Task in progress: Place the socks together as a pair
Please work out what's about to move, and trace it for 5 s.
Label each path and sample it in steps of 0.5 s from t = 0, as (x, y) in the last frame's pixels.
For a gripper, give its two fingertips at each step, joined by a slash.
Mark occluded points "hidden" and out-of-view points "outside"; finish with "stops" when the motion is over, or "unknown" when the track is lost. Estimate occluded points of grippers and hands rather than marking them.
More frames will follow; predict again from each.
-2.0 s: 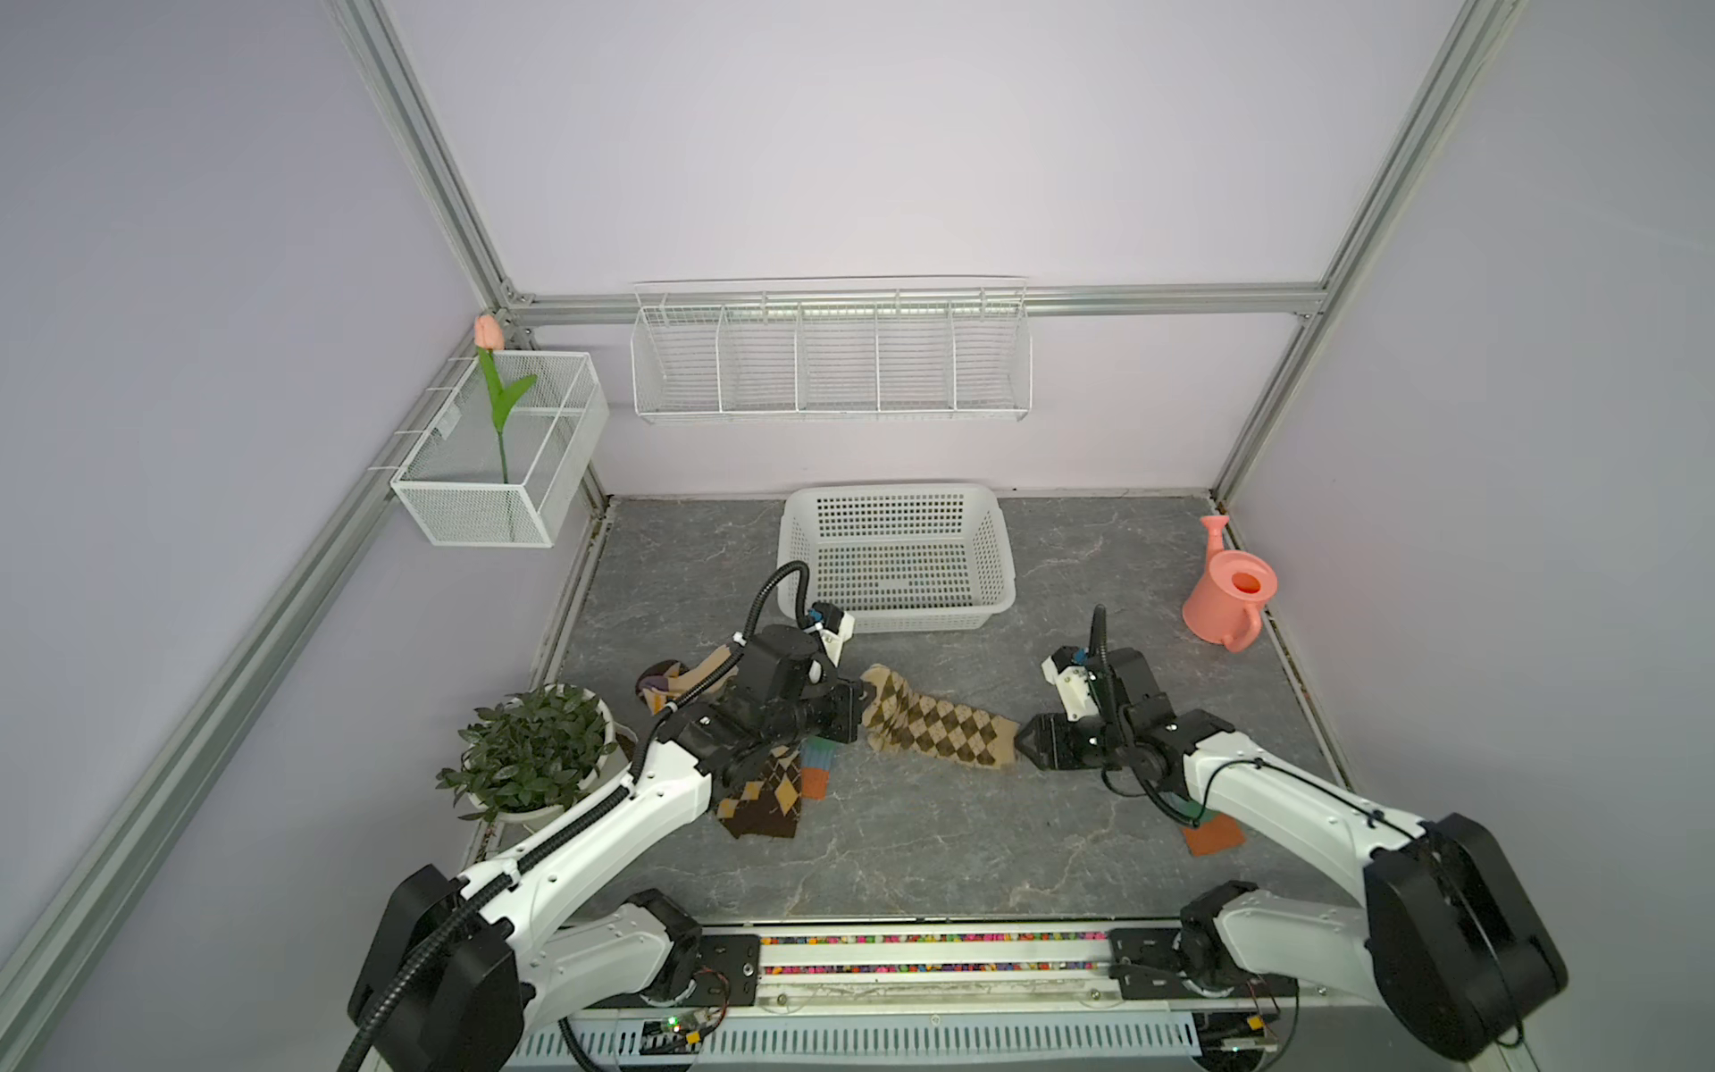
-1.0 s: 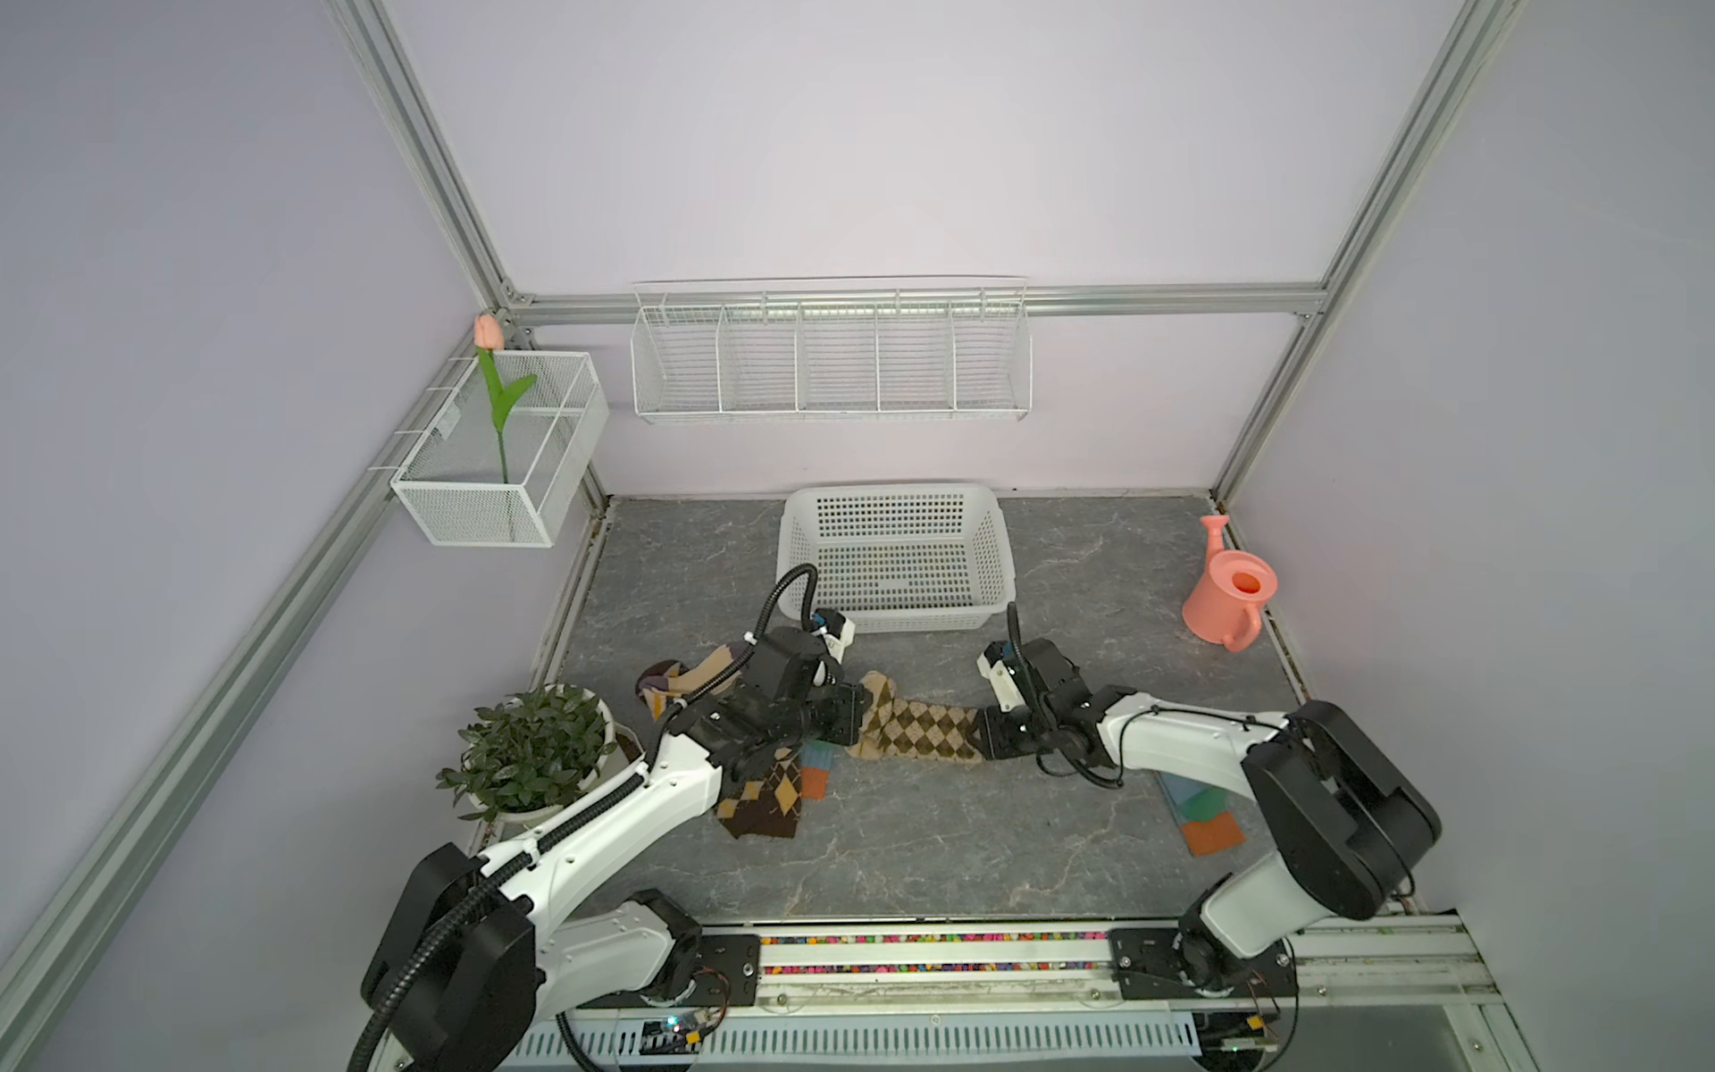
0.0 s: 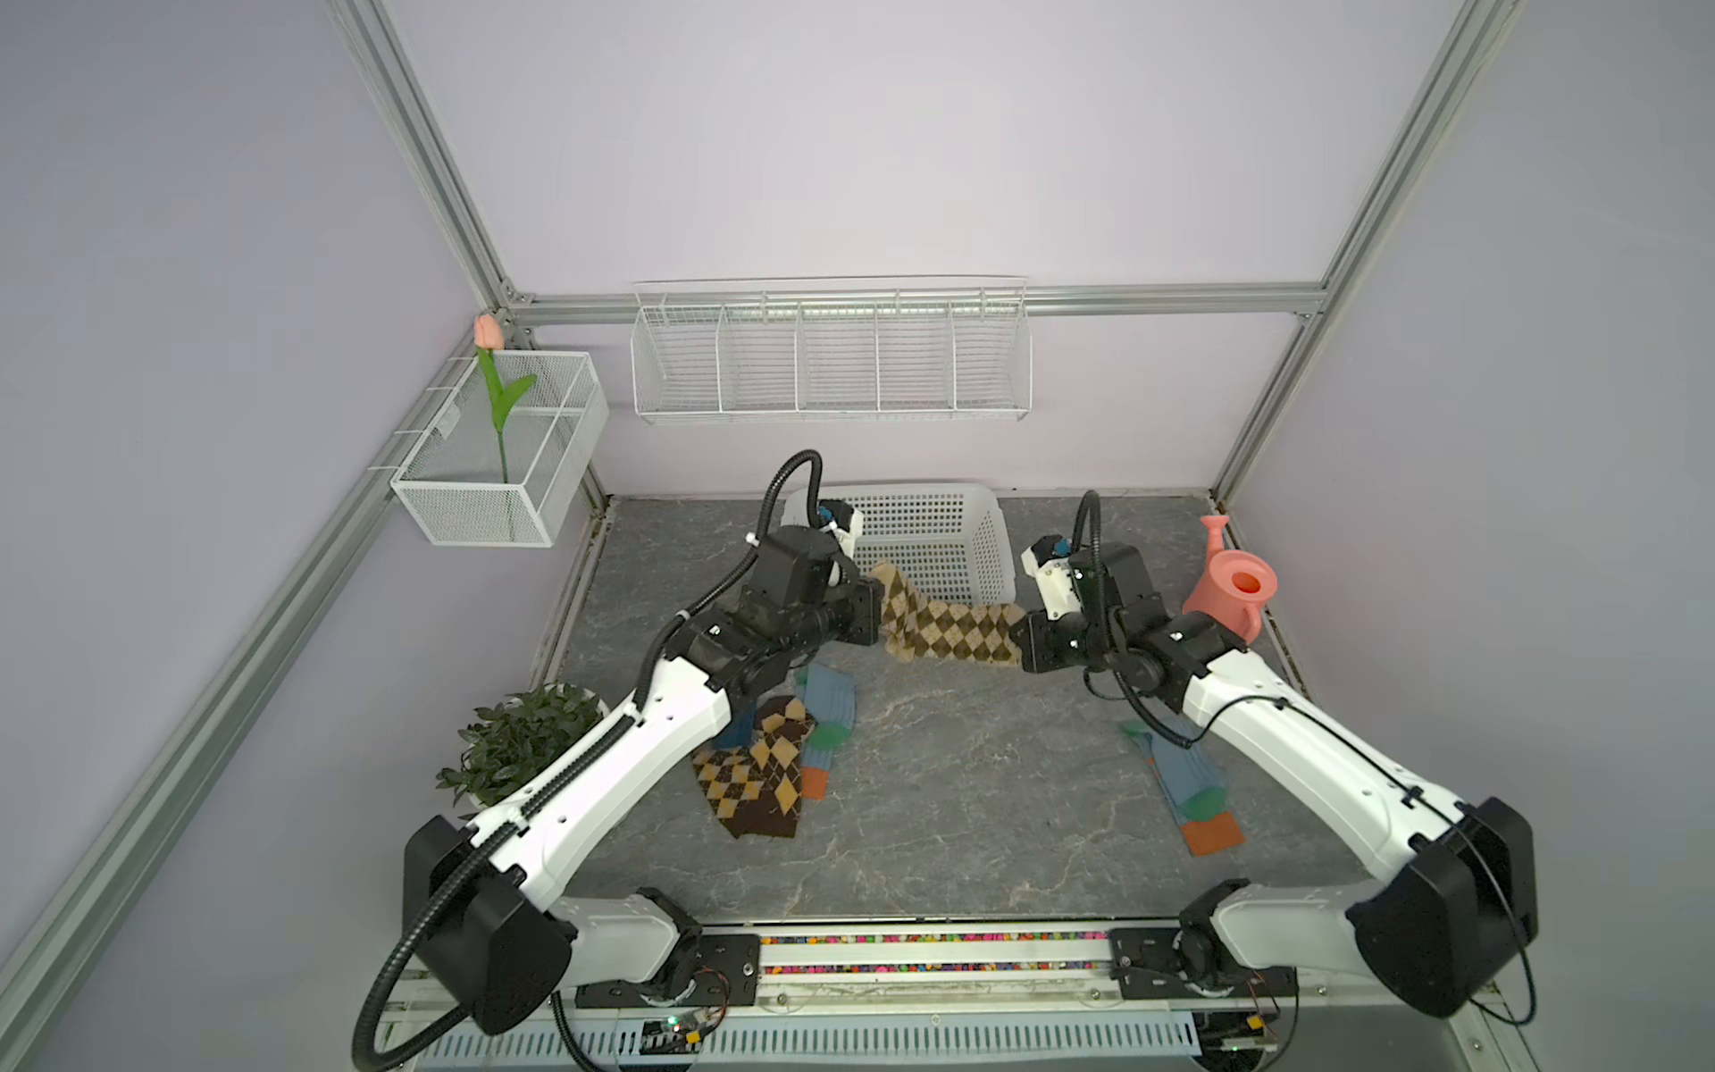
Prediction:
tan argyle sock pair: (946, 624) (924, 535) (908, 564) (895, 587) stops
dark brown argyle sock: (761, 769) (761, 769) (761, 769) (761, 769) (761, 769) (761, 769) (766, 767) (836, 735) (909, 722) (967, 765) (952, 764)
robot's left gripper: (877, 590)/(879, 591) (836, 505)/(838, 505) (829, 547)/(831, 547) (804, 531)/(847, 533) (777, 549)/(823, 549) (794, 708)/(844, 713) (783, 746)/(821, 749) (815, 724)/(815, 724) (895, 701)/(895, 701) (962, 741)/(962, 741) (936, 725)/(960, 730)
robot's right gripper: (1012, 629)/(1014, 628) (988, 520)/(990, 519) (963, 555)/(965, 554) (966, 546)/(987, 541) (947, 611)/(974, 596) (921, 727)/(945, 713) (928, 726)/(951, 712) (940, 720)/(963, 706) (975, 724)/(1000, 710) (991, 743)/(1016, 729) (985, 757)/(1009, 742)

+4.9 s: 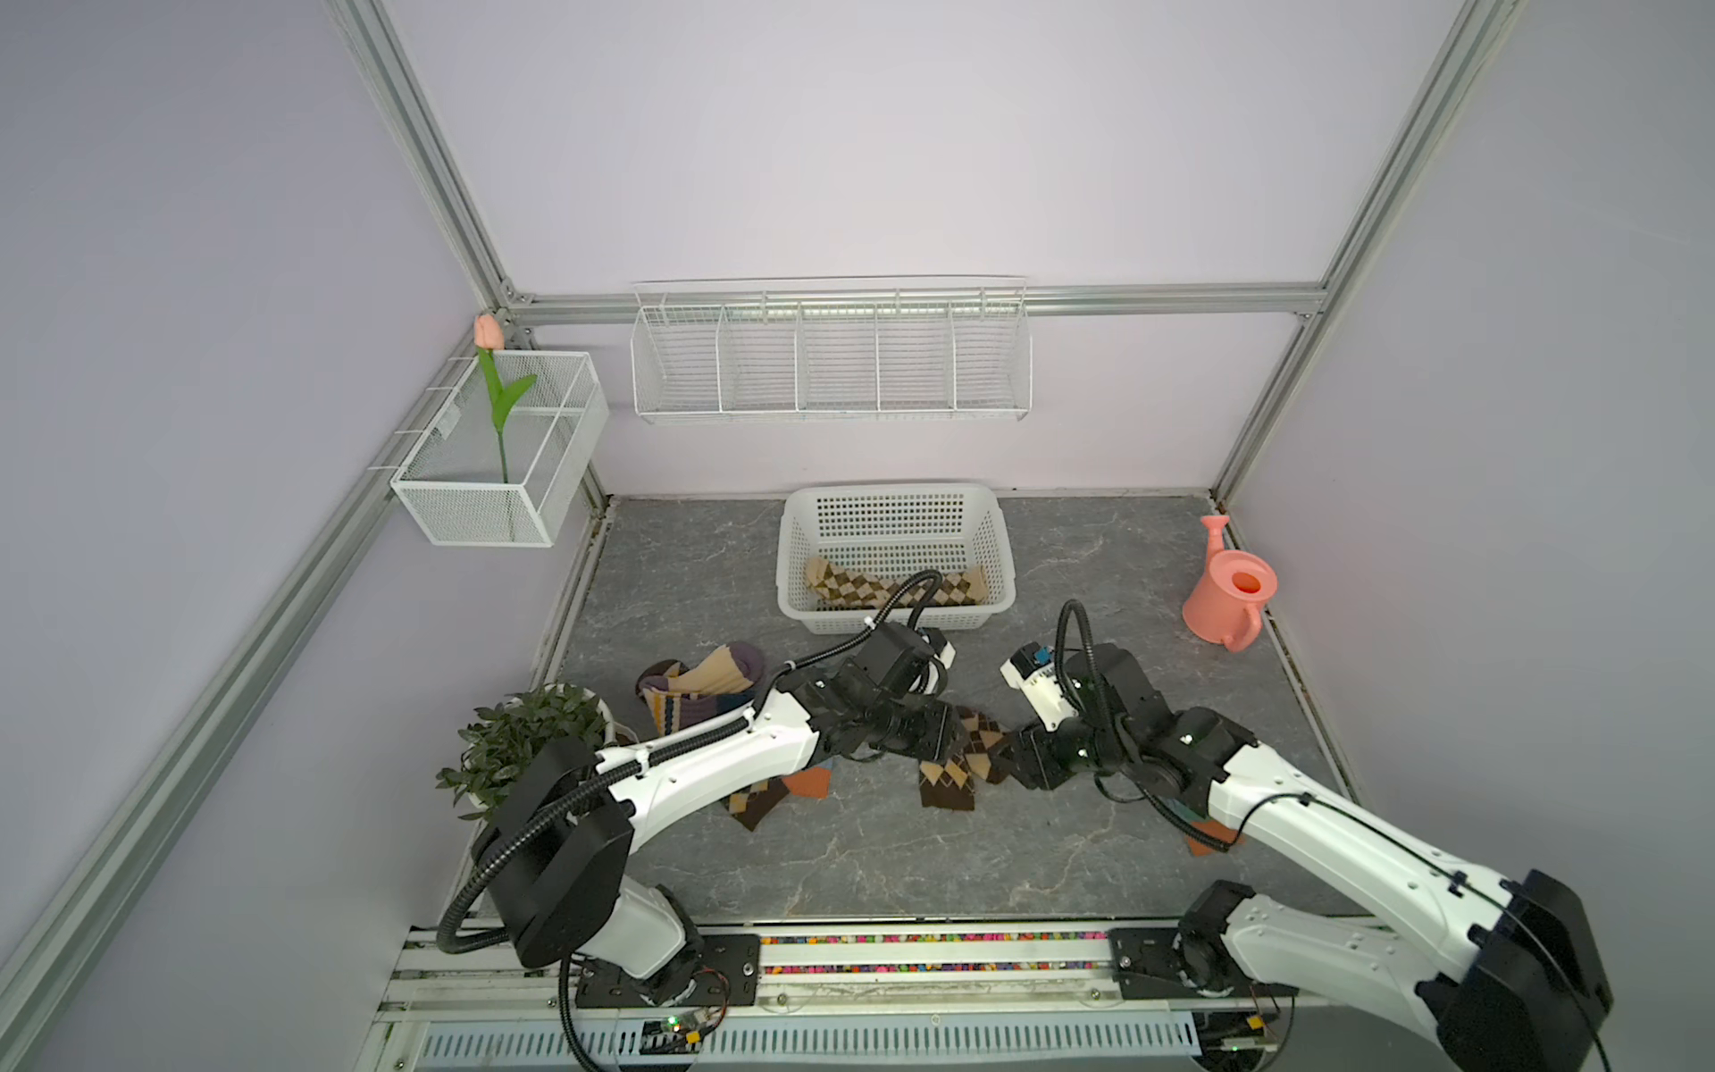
dark brown argyle sock: (959, 761) (935, 769) (935, 769) (934, 768) (928, 759) (913, 760) (922, 761) (953, 760) (983, 759) stops
robot's left gripper: (947, 737)/(967, 741) (868, 687)/(898, 692) (763, 708)/(790, 702) (763, 714)/(790, 707) (775, 716)/(801, 711) (807, 721)/(835, 720) (845, 741)/(877, 749) (868, 789)/(900, 810) (917, 790)/(941, 815) (940, 800)/(942, 802) (936, 807)/(936, 807)
robot's right gripper: (989, 751)/(1013, 737) (969, 785)/(994, 767) (915, 824)/(935, 797) (911, 828)/(923, 808) (919, 779)/(920, 777) (946, 715)/(948, 712) (990, 752)/(992, 750) (1023, 740)/(1025, 739) (1028, 733)/(1030, 732) (1031, 730)/(1033, 729) (1018, 770)/(1019, 769)

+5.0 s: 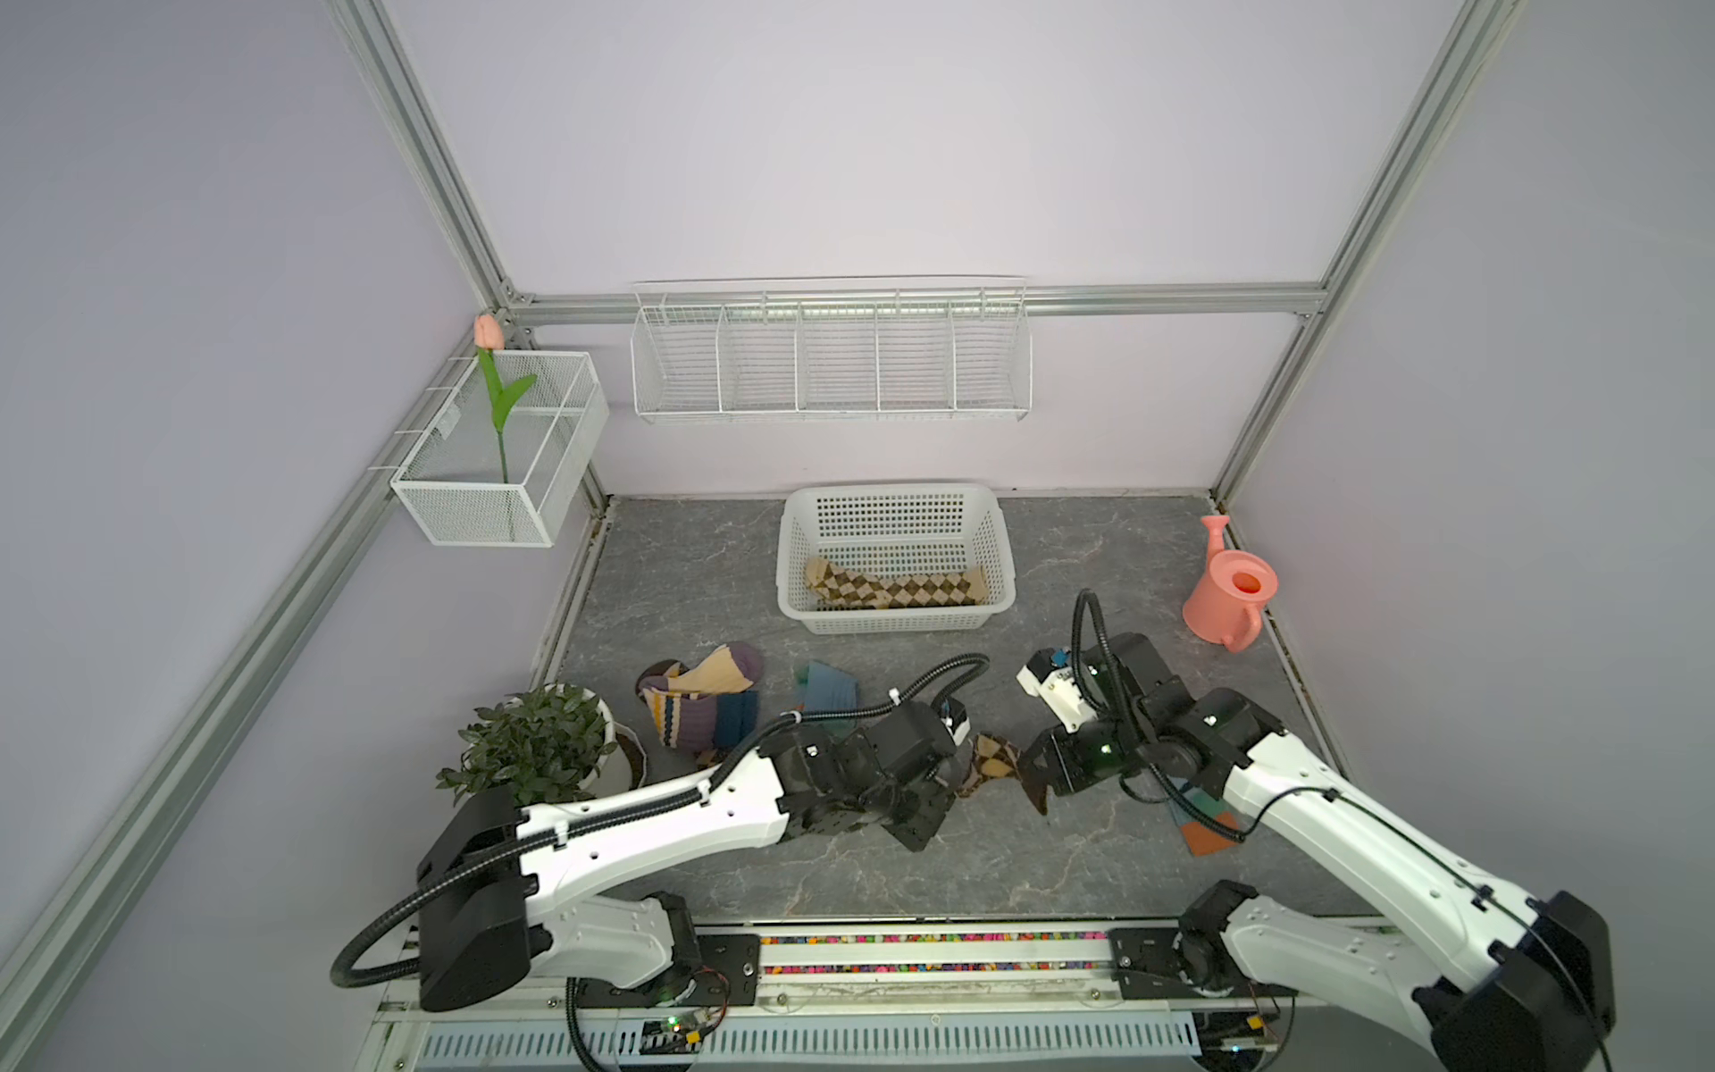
dark brown argyle sock: (742, 769) (742, 769) (742, 769) (742, 769) (742, 769) (742, 769) (742, 769) (742, 769) hidden (867, 718) (920, 708)
purple and yellow striped sock: (705, 697) (705, 697) (705, 697) (705, 697) (705, 697) (705, 697) (705, 697) (705, 697) hidden (817, 771) (849, 756)
robot's left gripper: (935, 804)/(935, 805) (897, 802)/(897, 802) (897, 738)/(913, 744) (856, 666)/(901, 676) (798, 719)/(843, 722) (753, 763)/(801, 756) (732, 822)/(769, 810) (761, 809)/(761, 809) (823, 730)/(823, 730) (882, 703)/(883, 703) (913, 693)/(914, 693)
robot's right gripper: (1019, 764)/(1021, 763) (1009, 779)/(1012, 779) (1034, 732)/(1048, 730) (1015, 715)/(1043, 705) (955, 780)/(977, 766) (981, 789)/(1002, 775) (990, 762)/(1012, 749) (994, 755)/(1017, 742) (978, 743)/(999, 729) (945, 733)/(968, 705) (920, 707)/(943, 667)

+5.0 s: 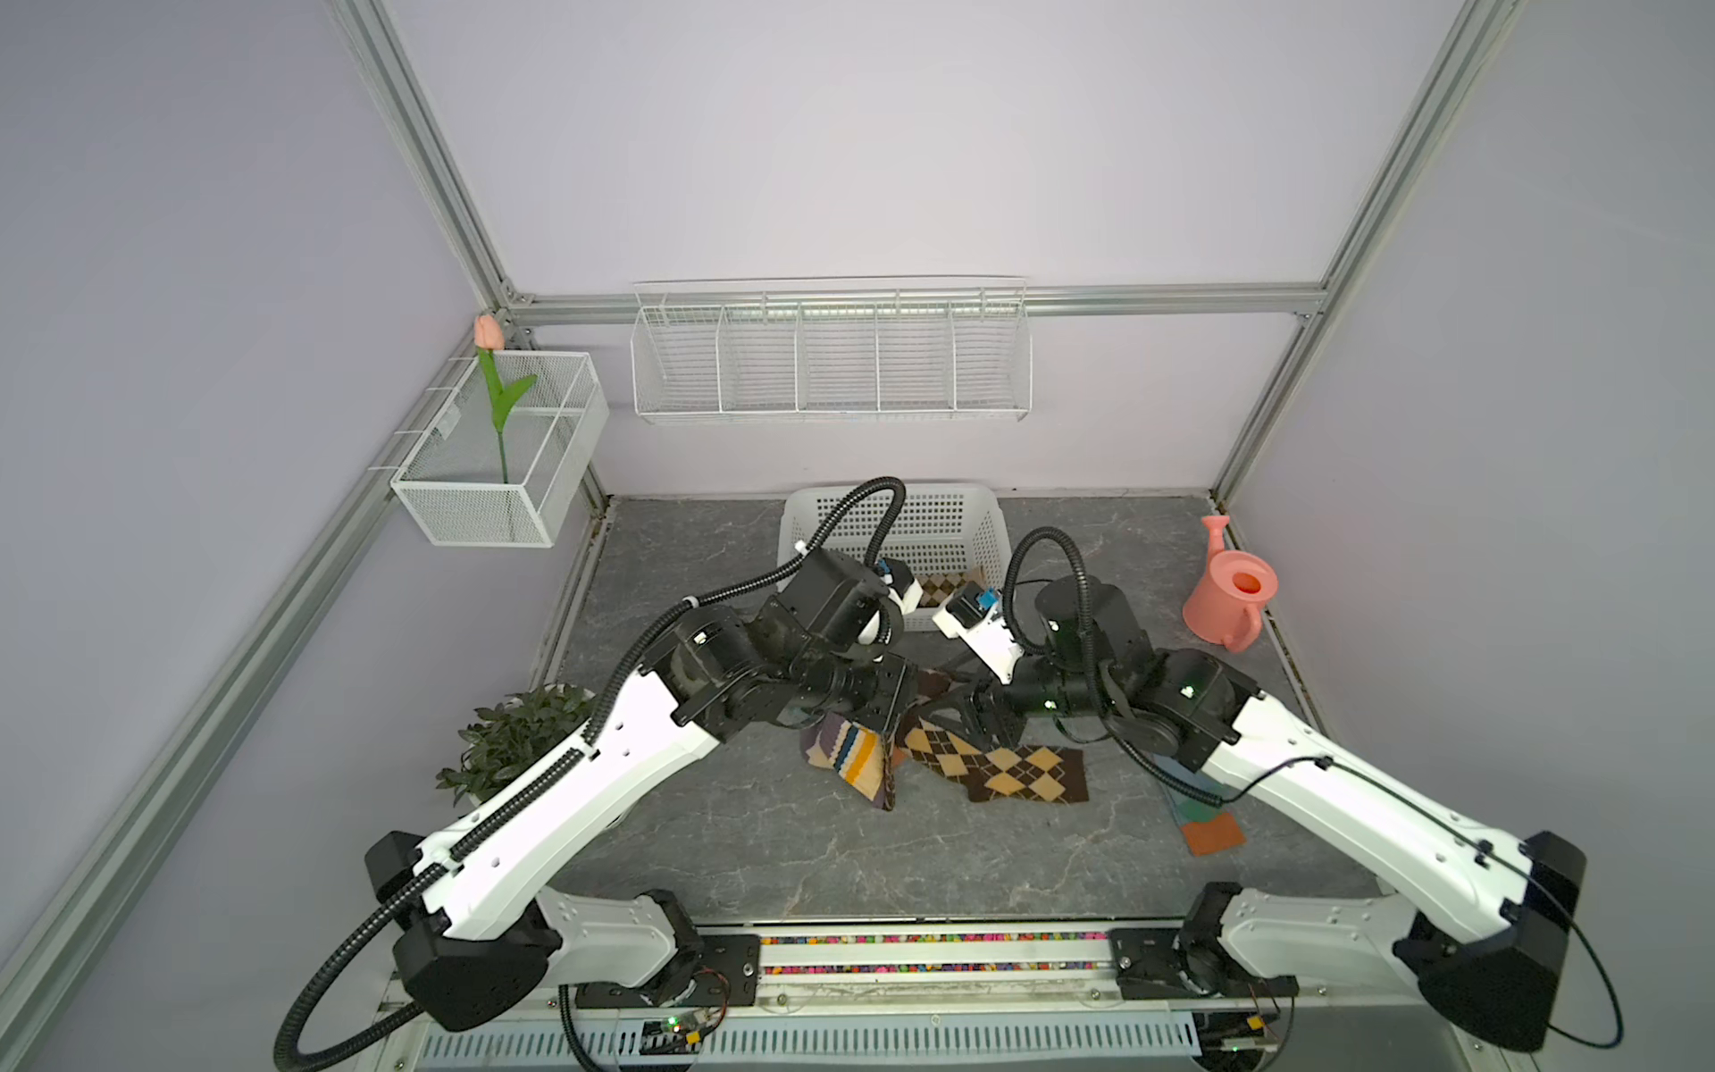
dark brown argyle sock: (919, 708) (930, 718) (963, 710) (996, 701) (1004, 705) (1003, 708) (996, 681) (985, 637) (982, 623) (979, 684) (982, 743)
purple and yellow striped sock: (849, 756) (844, 758) (847, 766) (849, 773) (839, 771) (801, 766) (778, 762) stops
blue, green and orange sock: hidden (847, 729) (844, 729) (842, 729) (827, 725) (786, 722) (761, 721) stops
robot's left gripper: (912, 692)/(913, 692) (914, 695)/(915, 695) (824, 645)/(859, 652) (842, 722)/(865, 724) (848, 744)/(865, 744) (762, 737)/(778, 735) (841, 667)/(870, 668) (889, 684)/(919, 692) (921, 665)/(921, 666) (904, 650)/(904, 650) (907, 708)/(907, 708)
robot's right gripper: (922, 709)/(944, 670) (915, 694)/(920, 686) (962, 657)/(964, 655) (1043, 653)/(1045, 652) (1044, 668)/(1046, 667) (1041, 672)/(1043, 670) (1036, 642)/(1038, 640) (1029, 591)/(1031, 589) (1034, 596)/(1036, 594) (1050, 673)/(1052, 671) (1053, 747)/(1056, 746)

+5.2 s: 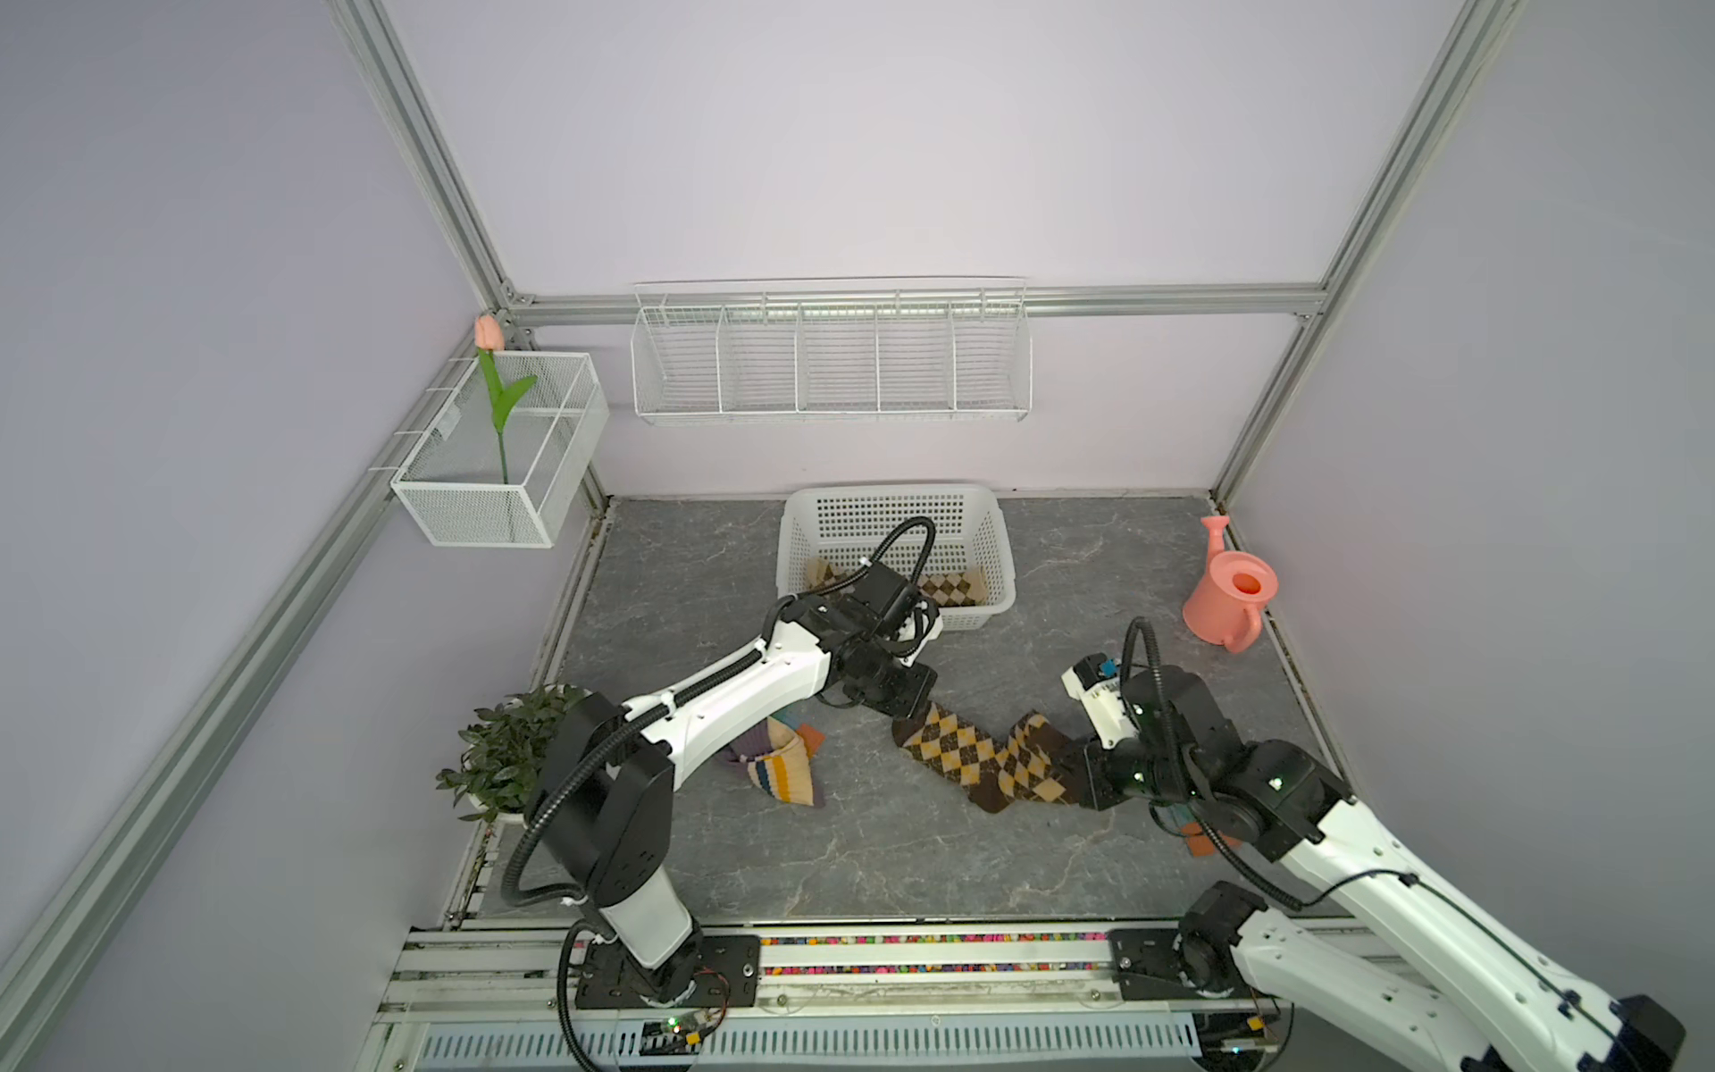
robot's left gripper: (923, 708)/(923, 708) (920, 718)/(920, 718) (902, 703)/(903, 703) (868, 684)/(904, 695) (868, 719)/(898, 727) (892, 720)/(893, 720) (886, 718)/(887, 718) (876, 721)/(876, 721) (882, 721)/(882, 721) (889, 702)/(889, 702) (928, 667)/(928, 667)
robot's right gripper: (1052, 754)/(1054, 753) (1047, 753)/(1049, 753) (1039, 751)/(1041, 751) (1036, 751)/(1038, 751) (1037, 754)/(1041, 753) (1035, 757)/(1051, 753) (1046, 747)/(1079, 746) (1050, 752)/(1083, 753) (1032, 757)/(1060, 755) (974, 768)/(999, 754) (1009, 738)/(1032, 731)

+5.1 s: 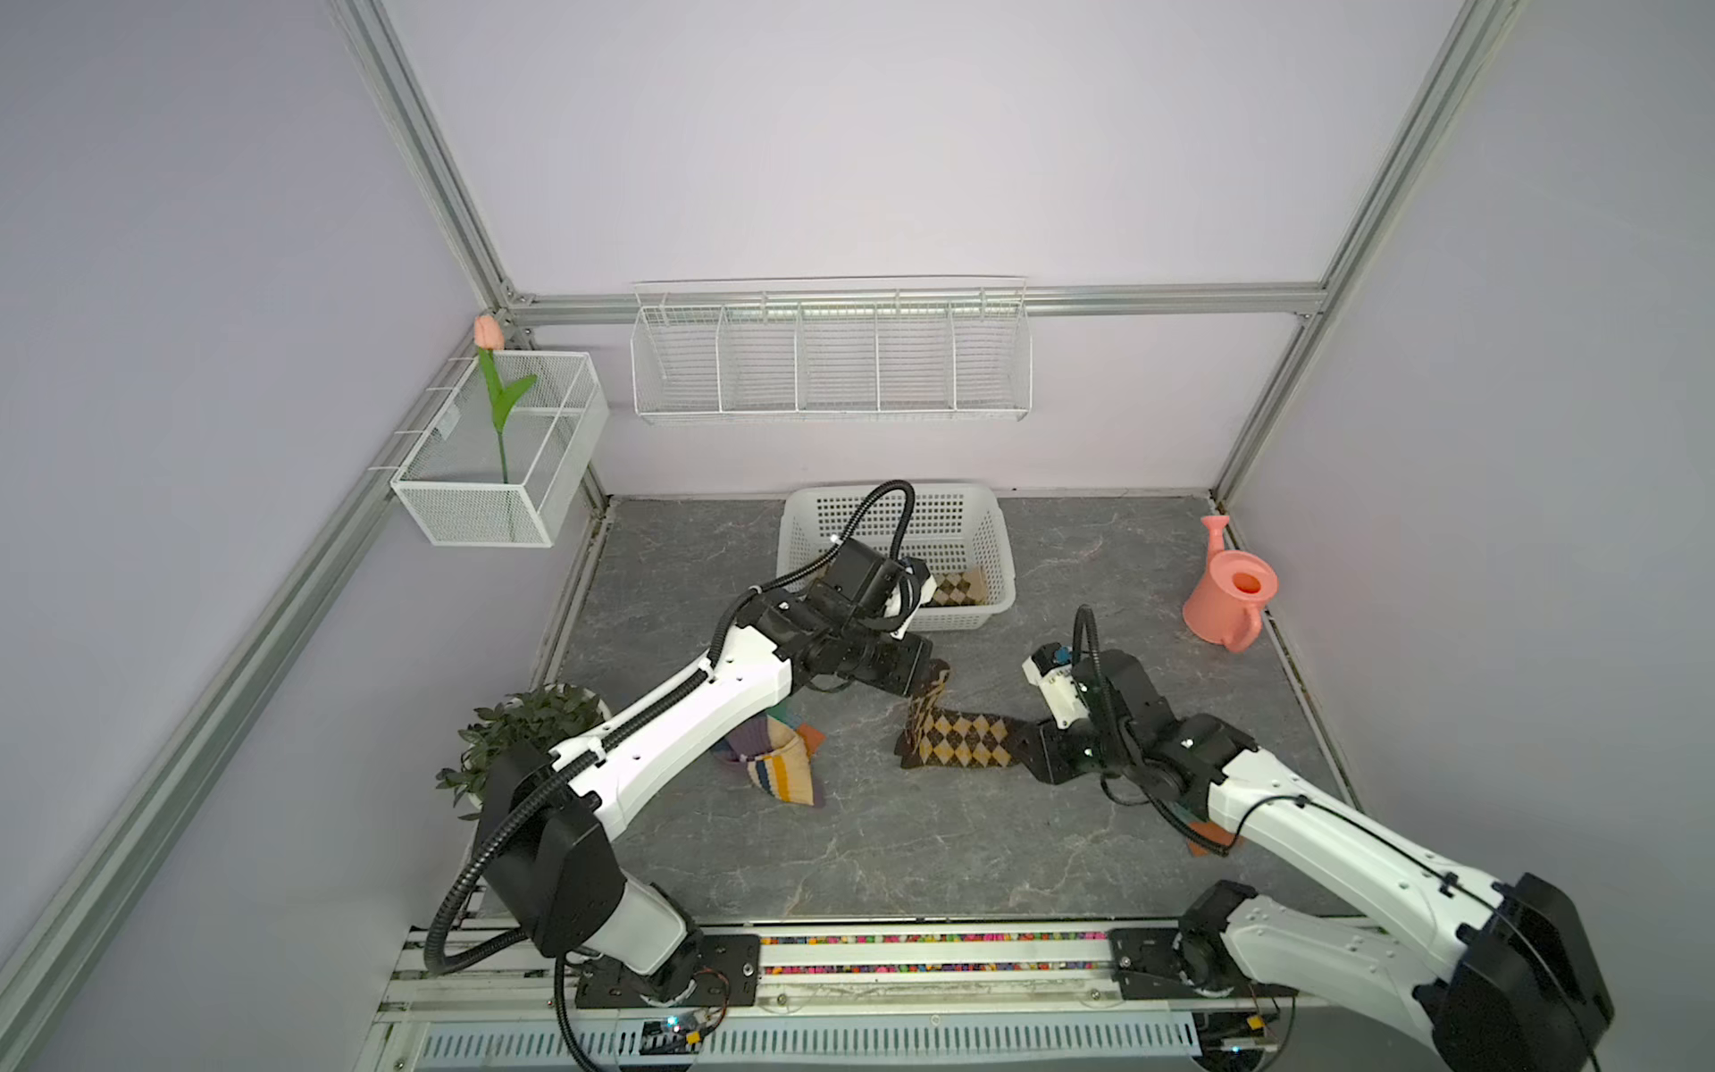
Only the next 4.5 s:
dark brown argyle sock: (965, 732) (960, 711) (957, 697) (959, 709) (961, 721) (991, 741) (967, 766) (931, 773) (916, 775) (916, 775)
dark brown argyle sock: (965, 729) (963, 705) (962, 689) (964, 703) (967, 718) (996, 735) (971, 761) (933, 768) (916, 769) (916, 769)
robot's left gripper: (926, 672)/(927, 672) (957, 610)/(957, 610) (966, 635)/(966, 636) (969, 643)/(969, 643) (971, 636)/(971, 637) (966, 661)/(966, 661) (895, 682)/(895, 682) (836, 696)/(836, 696) (831, 710)/(831, 710) (831, 714)/(831, 714)
robot's right gripper: (1008, 742)/(1030, 734) (1010, 727)/(1036, 715) (980, 713)/(1009, 678) (960, 716)/(965, 676) (964, 721)/(958, 699) (992, 741)/(993, 737) (956, 747)/(960, 746) (946, 741)/(967, 731) (993, 802)/(1020, 791) (985, 799)/(1013, 792)

